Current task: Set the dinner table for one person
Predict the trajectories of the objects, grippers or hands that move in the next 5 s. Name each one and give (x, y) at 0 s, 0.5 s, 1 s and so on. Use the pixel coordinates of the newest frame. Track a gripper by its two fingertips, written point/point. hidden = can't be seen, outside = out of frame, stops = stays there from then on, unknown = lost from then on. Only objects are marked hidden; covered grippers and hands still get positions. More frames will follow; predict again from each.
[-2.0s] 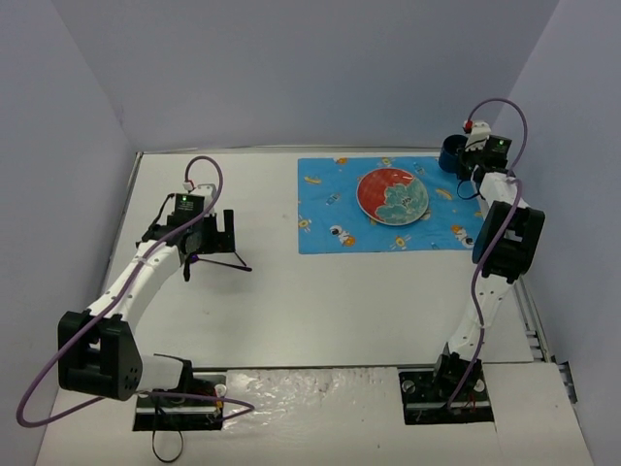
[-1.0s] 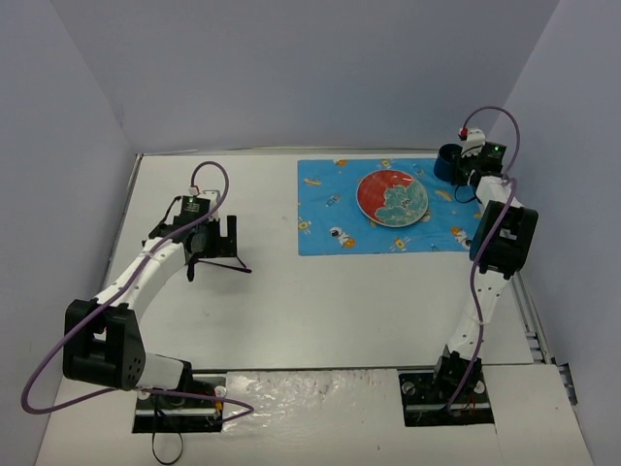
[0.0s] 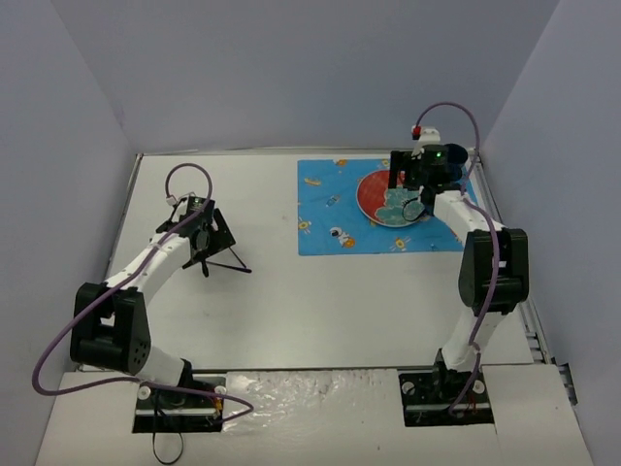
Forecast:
purple fork: (227, 245) (227, 245) (227, 245) (226, 244) (234, 232) (265, 222) (278, 220) (282, 219) (288, 218) (306, 222) (336, 212)
robot's left gripper: (197, 259)/(226, 245) (199, 230)/(217, 220) (205, 222)/(213, 219) (209, 225)/(211, 224) (215, 216)/(215, 216) (257, 200)/(257, 200) (272, 188)/(272, 188) (276, 186)/(276, 186) (280, 188)/(281, 187) (259, 203)/(283, 197) (205, 234)/(237, 226)
robot's right gripper: (392, 175)/(422, 174) (322, 210)/(350, 203) (307, 230)/(335, 219) (303, 236)/(330, 223) (290, 237)/(316, 222) (258, 228)/(279, 219) (267, 232)/(278, 228) (274, 226)/(278, 225) (282, 222)/(282, 222) (300, 226)/(300, 226) (335, 214)/(335, 214)

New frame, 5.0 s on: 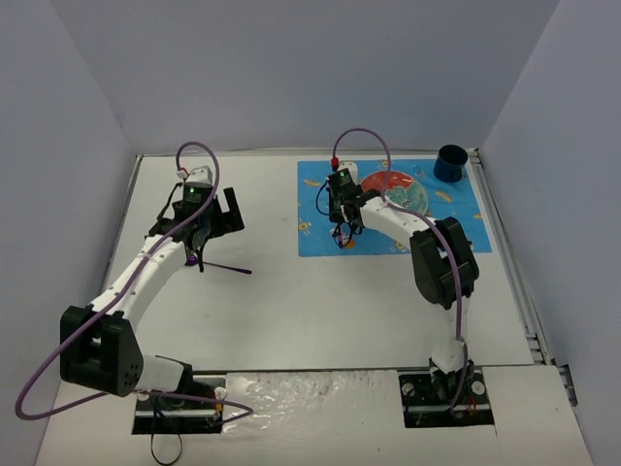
purple spoon: (214, 262) (214, 262) (214, 262) (214, 262) (214, 262) (214, 262) (215, 262) (217, 262) (224, 256) (254, 242) (272, 242)
robot's left gripper: (207, 229)/(239, 221) (193, 260)/(226, 254) (192, 260)/(225, 254) (189, 261)/(222, 253) (164, 269)/(189, 248) (175, 259)/(189, 245) (176, 265)/(184, 257) (183, 260)/(186, 257) (188, 248)/(188, 248) (224, 223)/(224, 223) (246, 215)/(246, 215)
robot's right gripper: (334, 215)/(334, 215) (332, 203)/(332, 203) (331, 209)/(331, 209) (328, 210)/(337, 209) (318, 190)/(345, 187) (312, 228)/(337, 221) (311, 227)/(335, 218) (311, 231)/(335, 222) (299, 239)/(322, 226) (265, 243)/(281, 228) (263, 245)/(273, 235)

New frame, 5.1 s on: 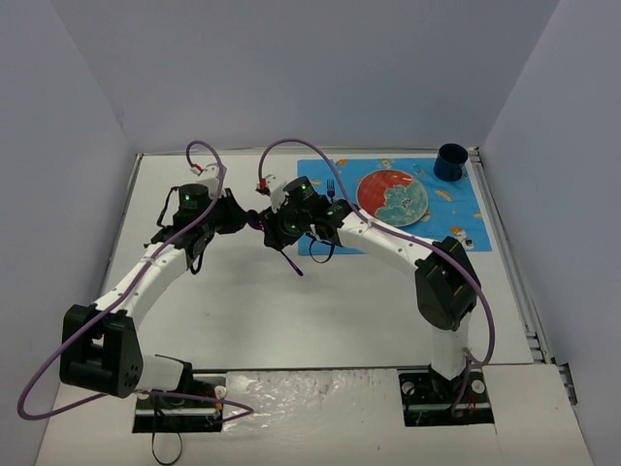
purple spoon: (275, 243) (278, 241) (310, 241) (400, 212) (447, 203) stops
robot's left gripper: (249, 216)/(249, 216) (252, 215)/(253, 215) (233, 222)/(257, 219) (204, 244)/(236, 240) (202, 246)/(235, 243) (203, 248)/(236, 245) (203, 249)/(236, 247) (202, 249)/(235, 246) (175, 205)/(213, 199) (137, 221)/(180, 215) (124, 254)/(169, 244)
robot's right gripper: (264, 243)/(272, 237) (270, 240)/(270, 240) (306, 238)/(306, 238) (413, 201)/(413, 201) (446, 208)/(446, 208) (448, 200)/(448, 200) (445, 202)/(445, 202) (438, 199)/(461, 199) (470, 162)/(510, 172) (441, 195)/(484, 201) (475, 224)/(519, 235)

